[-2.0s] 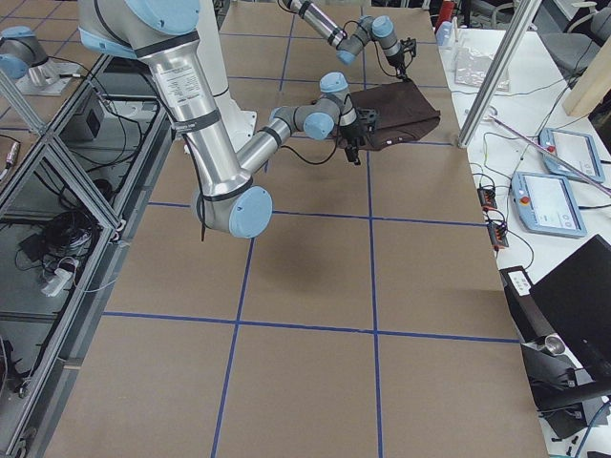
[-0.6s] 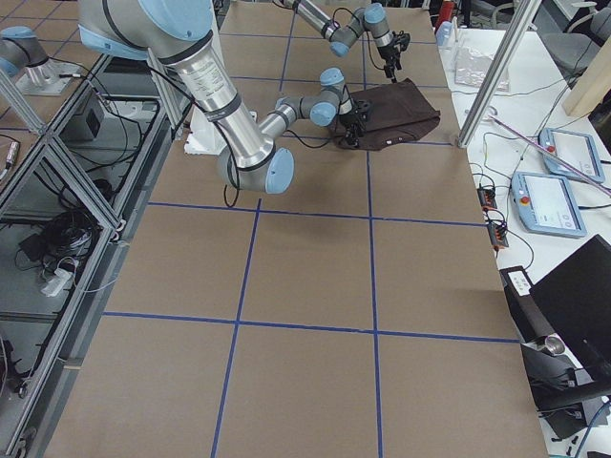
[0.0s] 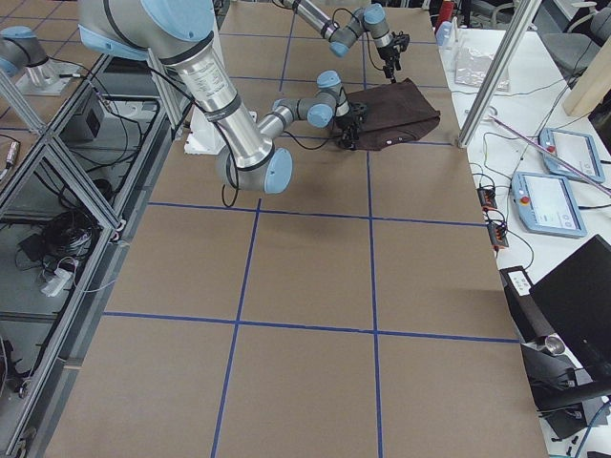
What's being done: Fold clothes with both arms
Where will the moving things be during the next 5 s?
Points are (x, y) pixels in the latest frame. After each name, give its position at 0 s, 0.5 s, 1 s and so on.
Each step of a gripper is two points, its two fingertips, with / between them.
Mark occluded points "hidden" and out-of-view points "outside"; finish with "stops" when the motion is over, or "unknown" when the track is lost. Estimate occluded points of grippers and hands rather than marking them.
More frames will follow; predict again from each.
dark brown shirt: (389, 115) (389, 115) (387, 117) (381, 120) (368, 127) (350, 137) (338, 143) stops
robot's left gripper: (397, 72)/(393, 84) (397, 73)/(392, 84) (396, 74)/(391, 86) (395, 76)/(390, 87) (392, 79)/(388, 90) (391, 81)/(386, 92) (388, 84)/(384, 94) stops
robot's right gripper: (356, 140)/(353, 150) (356, 143)/(354, 149) (355, 143)/(354, 144) (352, 143)/(352, 144) (321, 152)/(321, 152) (296, 160)/(296, 161) (288, 160)/(288, 162) (282, 148)/(282, 160) (281, 135)/(285, 148) (279, 141)/(285, 149) (275, 140)/(281, 148)

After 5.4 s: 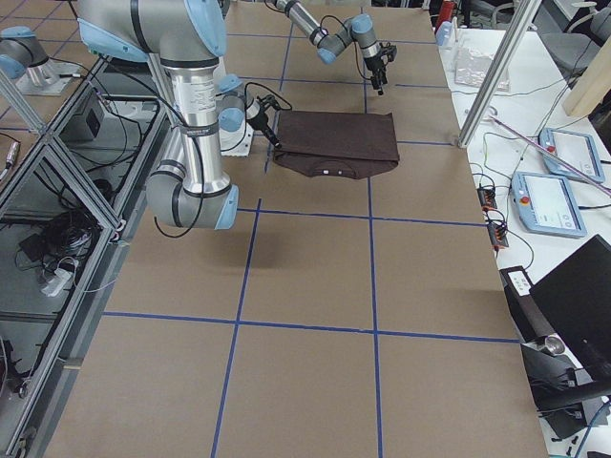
robot's right gripper: (275, 142)/(280, 148) (279, 143)/(280, 144) (280, 142)/(281, 142) (281, 141)/(281, 142) (281, 140)/(282, 141) (281, 138)/(282, 140) (281, 139)/(282, 139) (284, 140)/(284, 141) (278, 154)/(278, 154) (269, 157)/(269, 157) (268, 134)/(266, 148)

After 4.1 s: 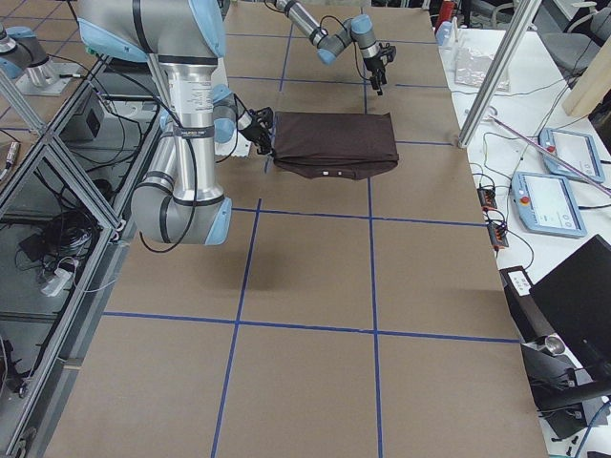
robot's left gripper: (383, 86)/(379, 96) (383, 86)/(379, 96) (378, 84)/(374, 93) (343, 85)/(340, 90) (303, 95)/(305, 97) (284, 107)/(287, 108) (276, 112)/(280, 114) (275, 113)/(278, 115) stops
robot's right gripper: (275, 156)/(275, 156) (269, 154)/(269, 157) (267, 126)/(265, 144) (271, 123)/(268, 145) (281, 123)/(275, 145) stops

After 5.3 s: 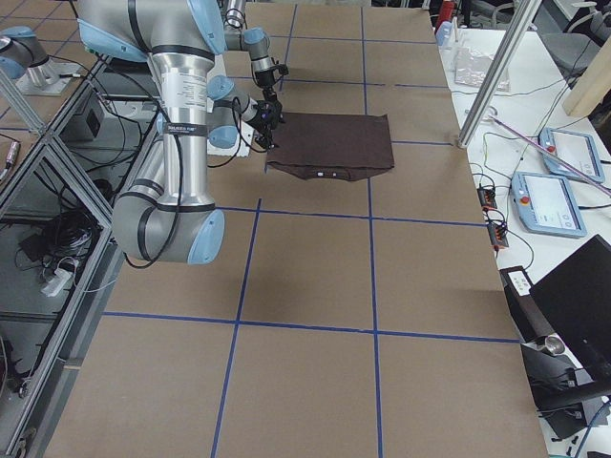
robot's right gripper: (284, 125)/(278, 147) (284, 125)/(278, 147) (284, 125)/(278, 147) (284, 125)/(278, 147) (284, 126)/(277, 148) (286, 136)/(276, 154) (286, 145)/(276, 161) (285, 152)/(277, 165) (280, 159)/(272, 170) stops

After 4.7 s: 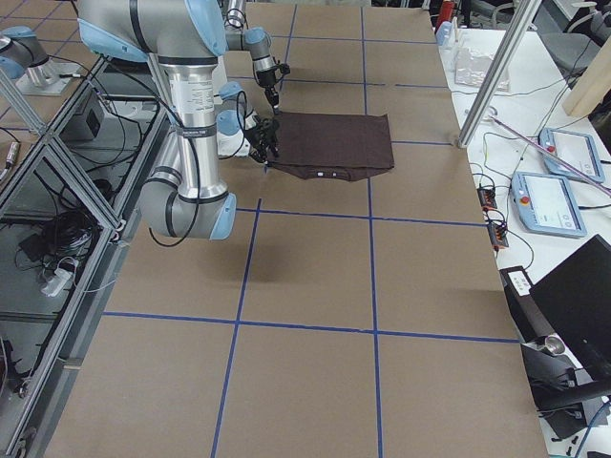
dark brown shirt: (330, 145) (330, 145) (330, 145) (330, 145) (330, 145) (331, 145) (332, 145) (330, 144) (318, 136) stops
robot's left gripper: (276, 115)/(276, 116) (276, 115)/(276, 115) (276, 115)/(276, 115) (276, 115)/(276, 115) (276, 115)/(276, 115) (276, 115)/(276, 115) (277, 115)/(277, 115) (276, 112)/(277, 112) (268, 88)/(268, 88) (268, 71)/(268, 71) (297, 79)/(297, 79)
robot's right gripper: (277, 158)/(270, 167) (277, 160)/(271, 168) (276, 160)/(271, 168) (276, 161)/(270, 168) (275, 162)/(270, 169) (276, 161)/(271, 168) (276, 162)/(275, 164) (277, 158)/(277, 159) (274, 134)/(274, 134) (271, 122)/(271, 123) (298, 121)/(298, 122)

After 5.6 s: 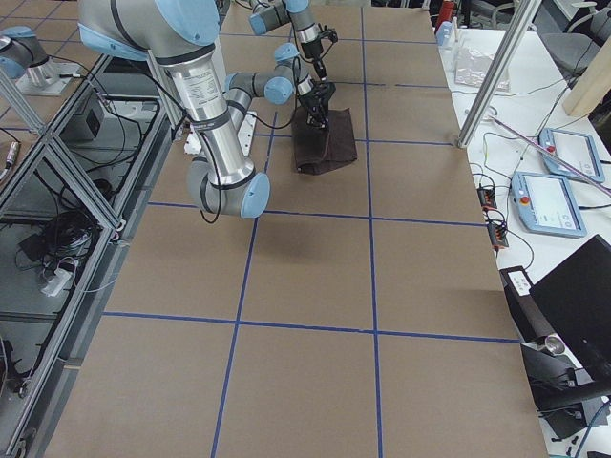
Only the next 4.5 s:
robot's left gripper: (324, 87)/(324, 87) (338, 101)/(338, 101) (343, 104)/(343, 104) (348, 101)/(348, 101) (350, 95)/(351, 100) (350, 88)/(350, 97) (350, 89)/(350, 97) (349, 91)/(349, 100) (347, 103)/(348, 113) (347, 109)/(348, 120)
robot's right gripper: (327, 130)/(326, 131) (336, 141)/(336, 142) (341, 145)/(341, 146) (346, 147)/(345, 148) (350, 138)/(347, 145) (348, 130)/(342, 144) (355, 144)/(351, 156) (373, 156)/(371, 168) (381, 138)/(379, 153) (380, 139)/(379, 153)

